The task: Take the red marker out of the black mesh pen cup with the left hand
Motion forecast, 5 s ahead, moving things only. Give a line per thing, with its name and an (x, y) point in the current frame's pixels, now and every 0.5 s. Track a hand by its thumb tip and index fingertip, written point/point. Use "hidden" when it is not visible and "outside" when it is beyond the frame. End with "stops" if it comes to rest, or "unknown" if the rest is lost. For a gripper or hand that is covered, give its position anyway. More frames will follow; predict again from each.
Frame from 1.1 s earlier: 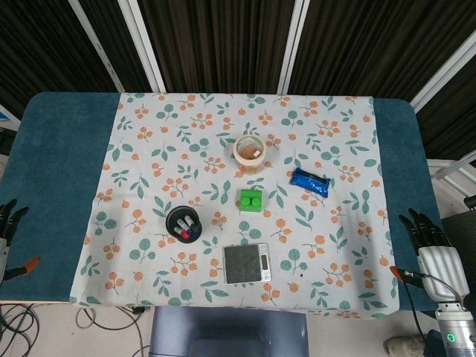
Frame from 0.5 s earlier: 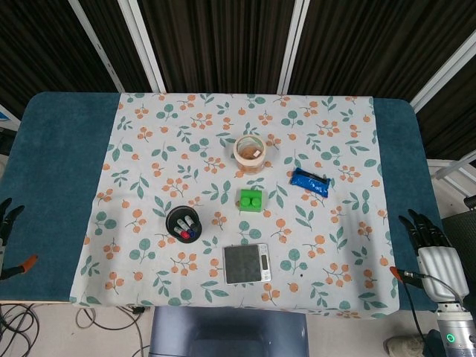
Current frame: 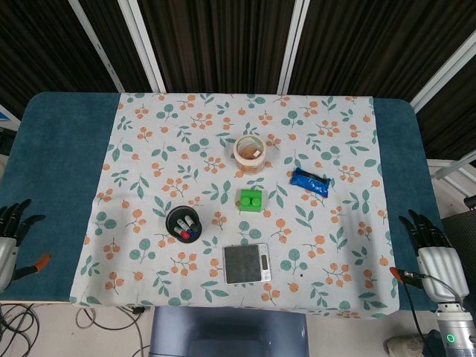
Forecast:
red marker: (181, 231) (181, 231) (181, 231) (181, 231) (181, 231) (180, 231) (180, 229) (157, 216) (120, 198) (129, 197) (147, 208)
left robot hand: (50, 254)/(45, 216) (106, 242)/(109, 214) (149, 240)/(154, 219) (169, 239)/(173, 224) (182, 240)/(185, 229) (184, 238)/(185, 230) (183, 237)/(183, 229) (157, 225)/(157, 217) (116, 206)/(115, 197) (124, 201)/(123, 193) (144, 210)/(145, 203)

